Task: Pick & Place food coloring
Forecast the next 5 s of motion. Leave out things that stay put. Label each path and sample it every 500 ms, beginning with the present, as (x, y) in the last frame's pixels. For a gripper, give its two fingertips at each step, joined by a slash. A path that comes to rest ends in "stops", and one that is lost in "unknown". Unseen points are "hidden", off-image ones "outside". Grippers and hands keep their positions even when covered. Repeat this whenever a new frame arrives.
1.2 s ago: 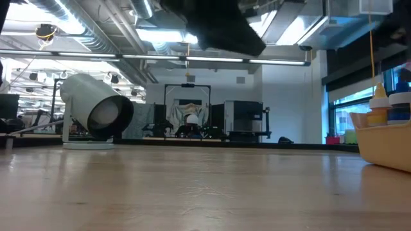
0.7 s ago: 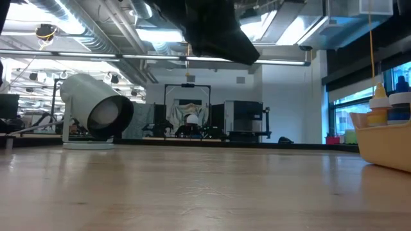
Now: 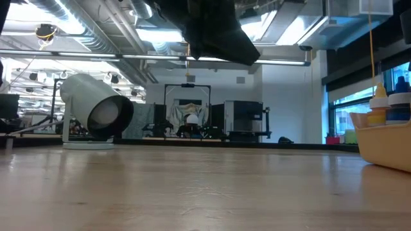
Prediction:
robot's left gripper: (253, 62)/(256, 59) (234, 33)/(236, 28) (161, 36)/(160, 31) (132, 28)/(130, 22) (115, 32)/(111, 25) (112, 39)/(109, 33) (111, 44)/(109, 39) stops
robot's right gripper: outside outside (403, 55)/(387, 58) (370, 14)/(356, 25) (358, 12)/(346, 22) (346, 31)/(336, 39) (340, 33)/(331, 40) (323, 54)/(319, 60) stops

